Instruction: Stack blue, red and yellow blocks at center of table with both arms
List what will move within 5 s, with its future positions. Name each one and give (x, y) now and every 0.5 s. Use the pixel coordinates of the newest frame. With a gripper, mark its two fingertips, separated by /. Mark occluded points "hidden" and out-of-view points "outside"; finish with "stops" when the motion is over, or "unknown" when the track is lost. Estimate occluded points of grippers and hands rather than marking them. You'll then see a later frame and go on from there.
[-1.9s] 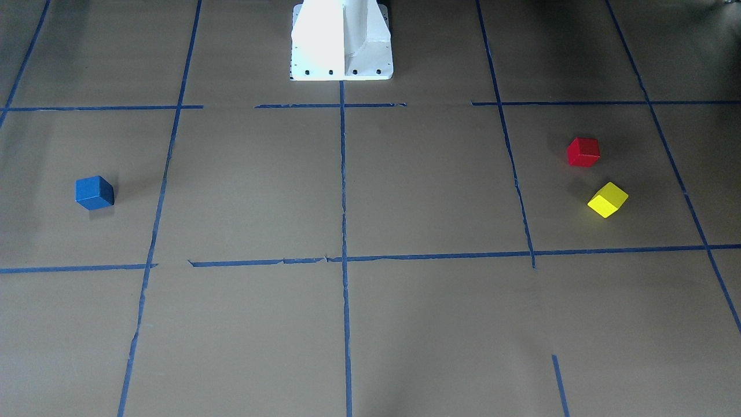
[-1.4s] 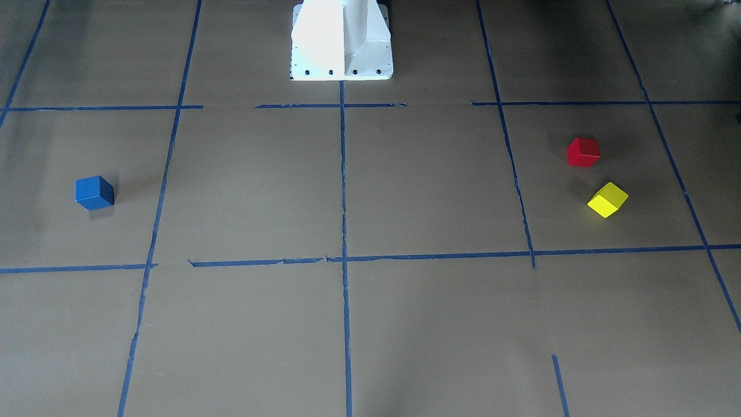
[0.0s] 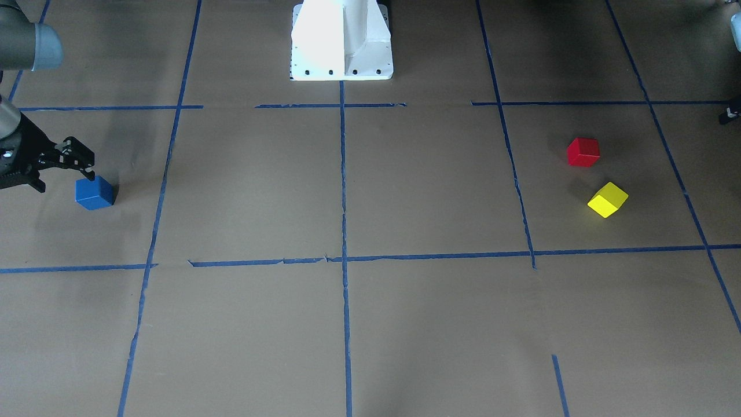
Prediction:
blue block: (95, 192) (95, 192) (113, 195) (143, 199) (172, 203) (285, 199) (332, 194) (348, 192) stops
robot's right gripper: (90, 180)/(43, 190) (104, 186)/(60, 196) (114, 186)/(74, 196) (118, 193)/(93, 200) (179, 204)/(154, 208) (298, 202)/(274, 201) (360, 199)/(337, 198) (360, 198)/(337, 197) (356, 198)/(330, 198) (365, 195)/(325, 196) (321, 217)/(275, 220)

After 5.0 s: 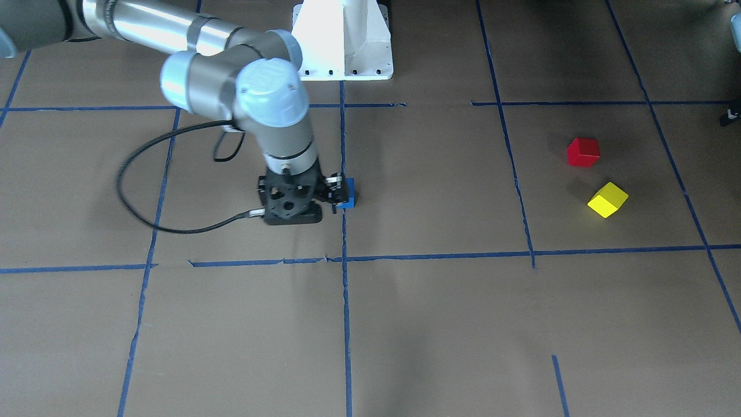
red block: (584, 152) (584, 152) (584, 152) (584, 152) (584, 152) (584, 152) (584, 152) (580, 151) (576, 150) (515, 149) (438, 147)
robot's left gripper: outside/(721, 123) outside/(724, 129) outside/(729, 145) outside/(698, 154) (658, 165)/(620, 158) (610, 160)/(574, 156) (598, 155)/(562, 151) (591, 155)/(563, 152) (584, 155)/(563, 152) (557, 155)/(535, 151) (455, 148)/(430, 147)
robot's right gripper: (331, 214)/(285, 216) (166, 250)/(110, 262) outside outside outside stops

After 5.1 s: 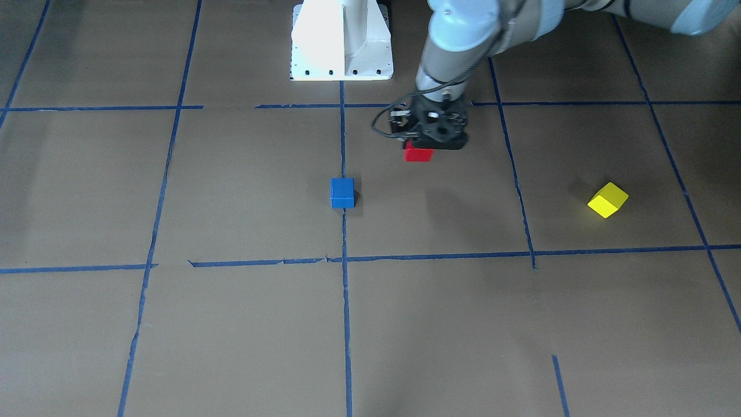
red block: (419, 147) (353, 169) (348, 173) (346, 177) (344, 181) stops
robot's left gripper: (429, 149)/(404, 149) (363, 170)/(338, 171) (355, 178)/(330, 179) (353, 180)/(328, 181) (354, 183)/(329, 185) (353, 185)/(327, 186) (359, 182)/(319, 184) (387, 173)/(342, 170) (504, 167)/(460, 154) (602, 172)/(562, 147) (630, 197)/(594, 170)

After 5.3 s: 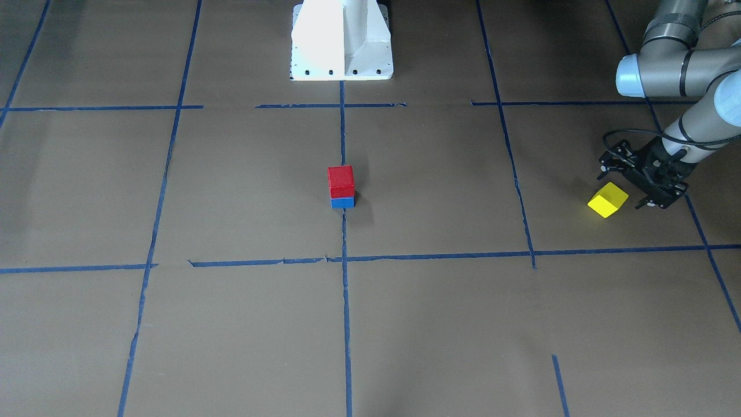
yellow block: (608, 199) (608, 199) (607, 199) (606, 199) (605, 198) (572, 196) (513, 191) (454, 187) (416, 181) (382, 175) (349, 168)
robot's left gripper: (635, 206)/(600, 180) (637, 211)/(603, 186) (637, 211)/(602, 188) (627, 211)/(593, 189) (617, 209)/(588, 190) (606, 206)/(587, 193) (568, 201)/(545, 193) (471, 194)/(446, 192) (386, 167)/(360, 168) (350, 165)/(324, 167) (350, 169)/(325, 171)

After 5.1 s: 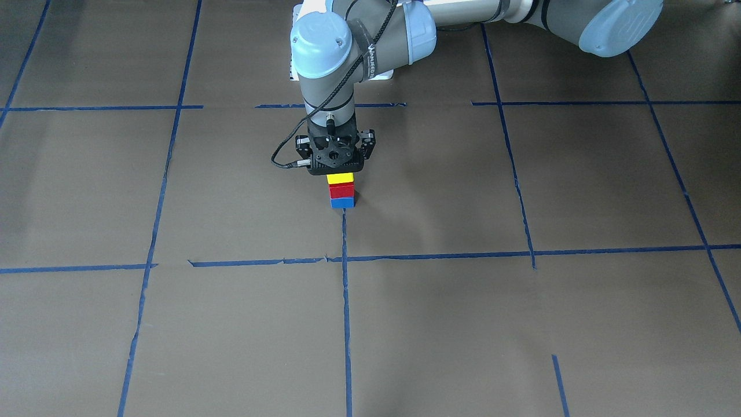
robot's left gripper: (351, 170)/(326, 172) (352, 171)/(327, 174) (359, 168)/(319, 172) (371, 163)/(324, 165) (486, 174)/(440, 167) (642, 179)/(596, 167) outside/(698, 146) outside/(720, 127) outside/(720, 121) stops

